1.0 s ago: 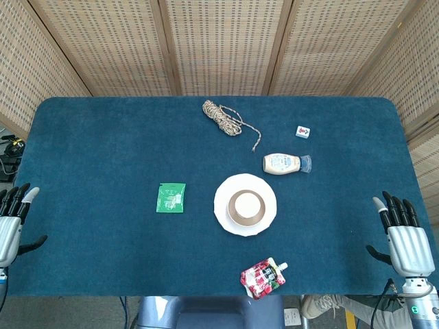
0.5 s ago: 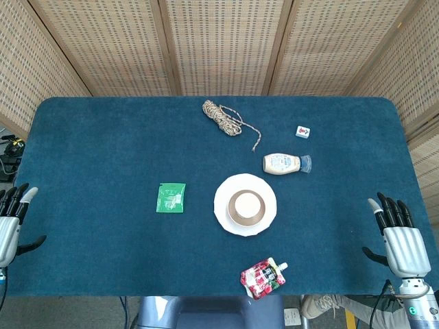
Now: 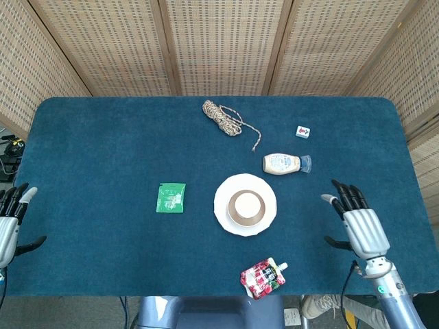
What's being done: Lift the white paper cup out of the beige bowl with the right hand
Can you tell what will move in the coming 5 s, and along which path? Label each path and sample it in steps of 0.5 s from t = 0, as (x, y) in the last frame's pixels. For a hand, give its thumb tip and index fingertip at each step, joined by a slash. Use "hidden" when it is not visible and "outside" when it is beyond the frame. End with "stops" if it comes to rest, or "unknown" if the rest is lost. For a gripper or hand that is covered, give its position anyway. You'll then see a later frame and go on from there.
white paper cup: (247, 206) (247, 206) (247, 206) (247, 206) (240, 200) (230, 184) (237, 171) (236, 168) (231, 165) (229, 162) (229, 162)
left robot hand: (46, 236)/(36, 188) (46, 236)/(36, 188) (47, 236)/(38, 188) (47, 236)/(38, 188) (47, 237)/(39, 188) (46, 235)/(36, 187) (48, 235)/(39, 187) stops
right robot hand: (325, 237)/(322, 196) (269, 223)/(260, 184) (246, 225)/(236, 188) (246, 220)/(240, 190) (240, 212)/(235, 184) (230, 195)/(226, 167) (237, 181)/(232, 154) (237, 177)/(232, 151) (232, 181)/(226, 151) (234, 178)/(225, 141) (293, 207)/(286, 163)

